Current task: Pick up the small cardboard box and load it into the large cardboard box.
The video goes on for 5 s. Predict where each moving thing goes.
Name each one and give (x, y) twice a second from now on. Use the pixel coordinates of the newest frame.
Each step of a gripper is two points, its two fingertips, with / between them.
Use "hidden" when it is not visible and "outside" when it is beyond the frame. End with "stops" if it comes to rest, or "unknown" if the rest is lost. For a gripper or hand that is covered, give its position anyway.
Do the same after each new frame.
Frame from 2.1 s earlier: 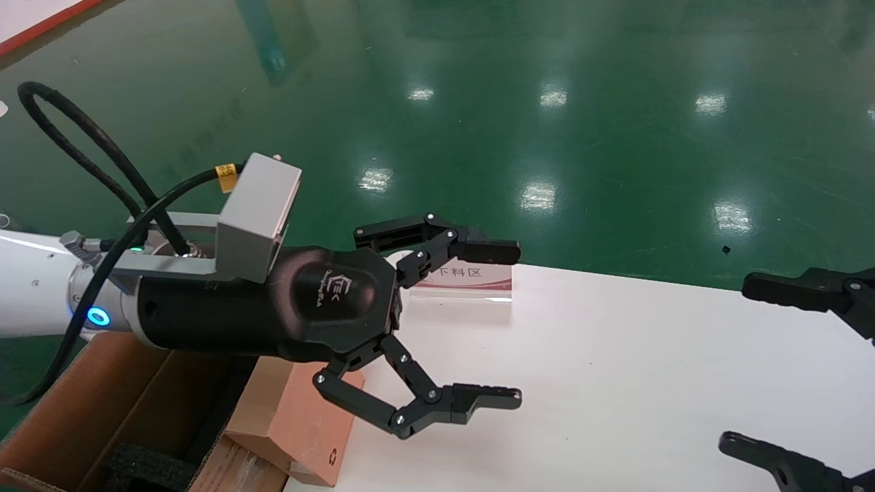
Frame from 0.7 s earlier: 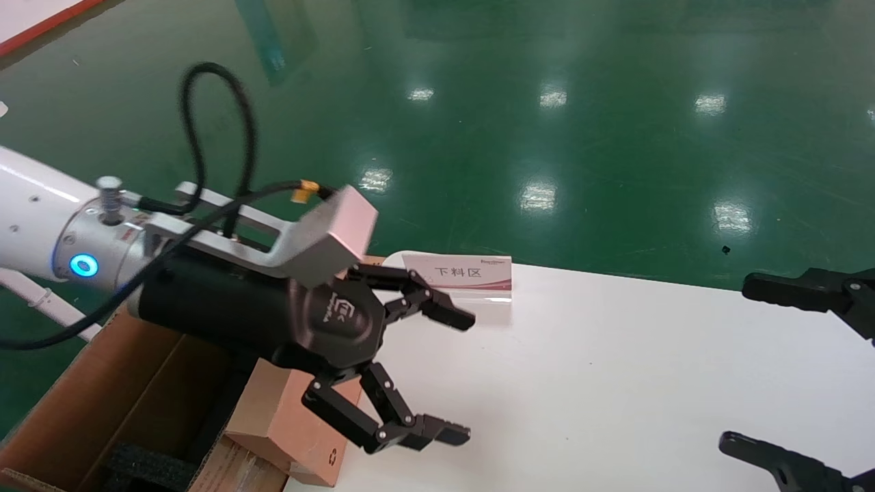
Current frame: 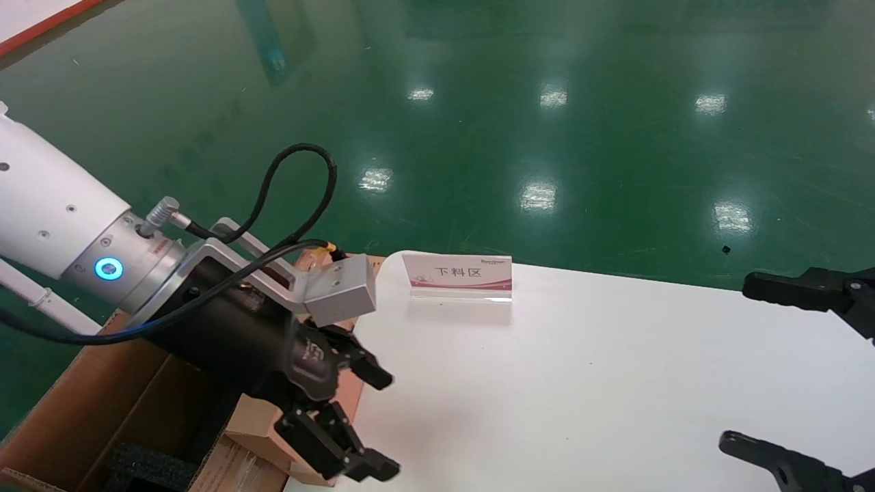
small cardboard box: (297, 395) (297, 395) (297, 395) (297, 395) (297, 395) (294, 394) (291, 392) (291, 392) (288, 380) (288, 329) (288, 277)
robot's left gripper: (390, 482)/(394, 398) (331, 443)/(327, 373) (274, 445)/(262, 379) (263, 467)/(246, 403) (281, 460)/(262, 400) (286, 439)/(265, 384) (286, 431)/(265, 378) (286, 432)/(265, 379) (285, 428)/(268, 386) (293, 415)/(284, 391) (301, 342)/(293, 322)

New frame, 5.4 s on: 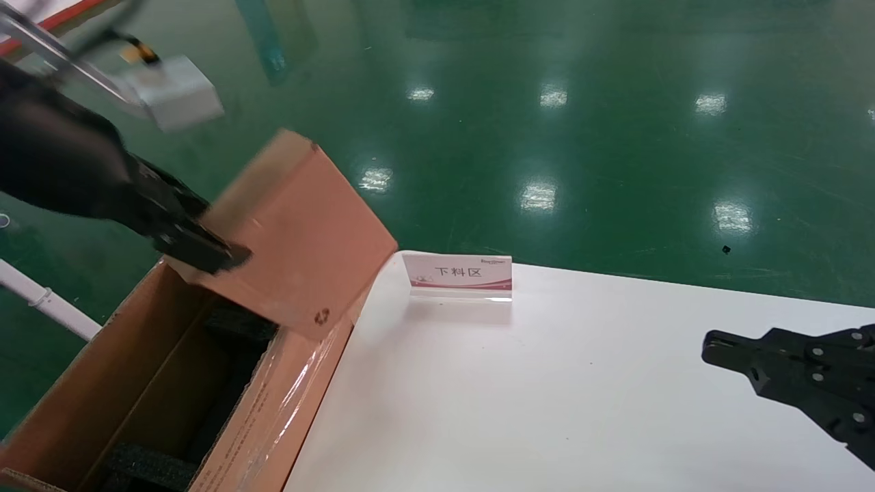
small cardboard box: (288, 235) (218, 211) (131, 324) (119, 368) (117, 366) (118, 366) (120, 364) (124, 356) (126, 362) (130, 373) (134, 379)
robot's left gripper: (262, 252)/(252, 233) (187, 245)/(175, 228) (128, 338)/(116, 323) (123, 361)/(111, 349) (114, 360)/(101, 349) (115, 362)/(102, 352) (116, 359)/(102, 350) (120, 351)/(105, 342) (119, 364)/(105, 357) (118, 383)/(105, 376) (119, 387)/(105, 380)

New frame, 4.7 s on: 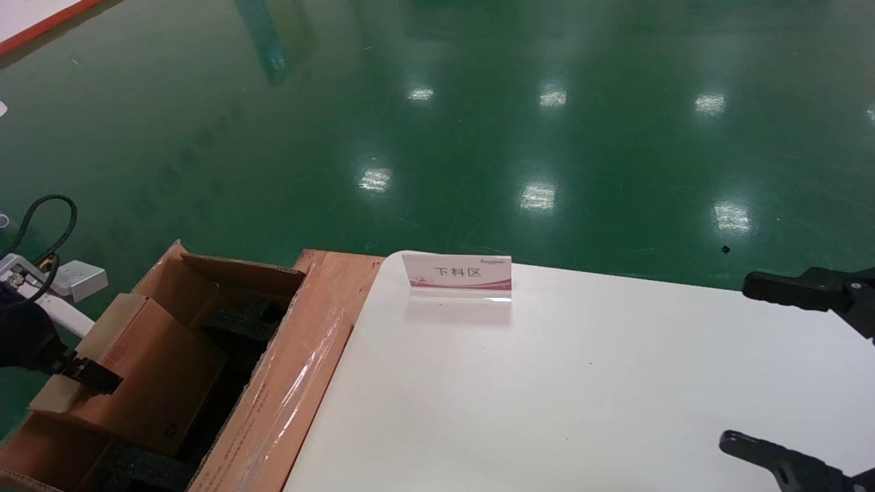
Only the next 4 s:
small cardboard box: (131, 377) (135, 380) (186, 406) (197, 411) stops
robot's left gripper: (118, 386)/(106, 380) (120, 388)/(102, 379) (143, 368)/(115, 348) (206, 325)/(181, 287) (261, 324)/(243, 278) (364, 346)/(356, 287) (459, 384)/(460, 305) (524, 414)/(529, 301) (519, 410)/(523, 270)

